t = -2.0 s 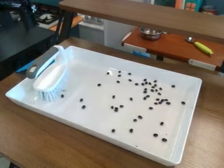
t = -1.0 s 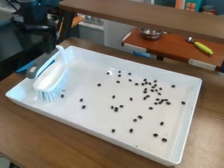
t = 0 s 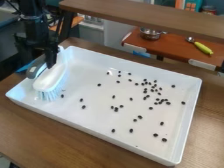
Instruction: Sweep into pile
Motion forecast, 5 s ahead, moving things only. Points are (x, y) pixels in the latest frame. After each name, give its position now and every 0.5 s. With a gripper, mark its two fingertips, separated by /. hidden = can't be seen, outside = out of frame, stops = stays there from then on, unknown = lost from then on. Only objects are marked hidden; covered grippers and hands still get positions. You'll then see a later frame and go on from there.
white scrub brush with gray handle: (49, 74) (47, 74) (49, 75) (56, 79) (74, 88) (97, 98) (122, 108) (141, 114) (139, 99) (91, 61) (58, 43)
black beans: (139, 98) (139, 98) (139, 98) (139, 98) (140, 98) (142, 99) (147, 101) (151, 103) stops
black robot gripper: (26, 63)/(50, 68) (31, 65)/(48, 70) (36, 67)/(50, 72) (44, 72)/(58, 77) (62, 82)/(76, 87) (86, 93)/(100, 98) (112, 104)/(128, 109) (139, 112)/(157, 117) (137, 99)/(157, 103) (86, 57)/(103, 58) (51, 43)/(64, 41)

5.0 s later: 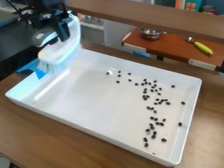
white scrub brush with gray handle: (58, 43) (63, 50) (68, 57) (76, 64) (90, 70) (111, 77) (124, 81) (150, 89) (170, 94) (162, 95) (141, 85)
black beans: (152, 105) (152, 105) (152, 105) (152, 105) (152, 105) (152, 105) (154, 106) (163, 110) (175, 114) (174, 115) (174, 115)
black robot gripper: (51, 43)/(64, 41) (58, 49)/(70, 47) (64, 56)/(76, 54) (72, 62)/(84, 60) (87, 67)/(99, 65) (108, 73)/(120, 72) (122, 77)/(135, 76) (150, 85)/(164, 84) (169, 91)/(185, 89) (160, 89)/(177, 87) (138, 81)/(153, 78)

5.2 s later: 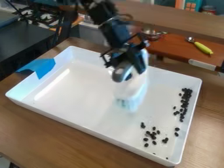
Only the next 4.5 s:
white scrub brush with gray handle: (131, 80) (110, 97) (125, 107) (144, 115) (151, 117) (133, 92) (95, 62) (68, 61) (56, 69) (47, 75)
black beans: (174, 115) (174, 115) (174, 115) (176, 116) (178, 116) stops
black robot gripper: (127, 78)/(142, 73) (107, 96)/(120, 95) (121, 106)/(135, 106) (140, 114)/(155, 113) (147, 115)/(163, 115) (128, 90)/(144, 87) (88, 60)/(102, 54) (57, 58)/(72, 53) (38, 63)/(57, 57) (23, 67)/(45, 61)

